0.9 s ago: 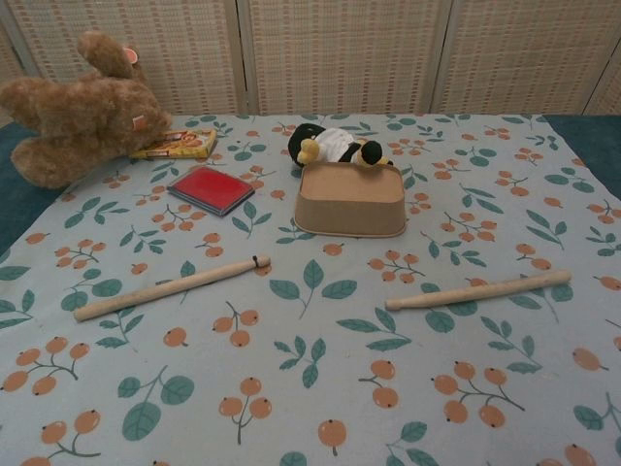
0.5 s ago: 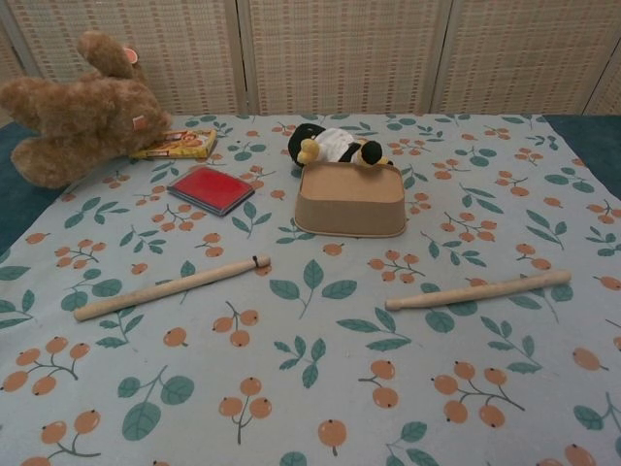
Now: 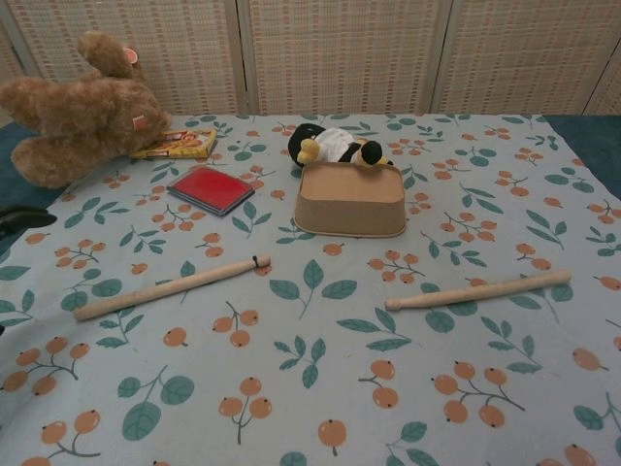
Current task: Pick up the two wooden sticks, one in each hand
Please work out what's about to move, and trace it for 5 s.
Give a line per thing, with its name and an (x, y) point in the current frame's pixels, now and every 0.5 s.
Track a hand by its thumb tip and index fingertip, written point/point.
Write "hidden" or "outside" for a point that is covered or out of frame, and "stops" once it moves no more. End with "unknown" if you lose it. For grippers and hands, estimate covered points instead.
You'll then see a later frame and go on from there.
wooden drumstick with black band: (173, 287) (173, 287) (173, 287) (166, 291) (162, 278) (134, 253) (120, 249) (118, 249) (114, 249) (108, 240) (150, 217)
plain wooden drumstick: (479, 291) (479, 291) (479, 291) (479, 291) (479, 291) (479, 291) (479, 291) (481, 293) (488, 300) (480, 291) (435, 246)
left robot hand: (2, 330)/(54, 218) (129, 332)/(171, 251) (139, 317)/(160, 277) (132, 312)/(142, 290) (130, 301)/(139, 278) (94, 282)/(105, 255) (82, 276)/(92, 250) (80, 275)/(90, 250) (75, 275)/(87, 250) (71, 267)/(81, 243) (107, 250)/(117, 226)
right robot hand: outside outside outside outside outside (592, 305)/(541, 248) (542, 303)/(513, 269) (529, 305)/(510, 280) (528, 303)/(518, 287) (521, 299)/(514, 282) (480, 266)/(474, 244)

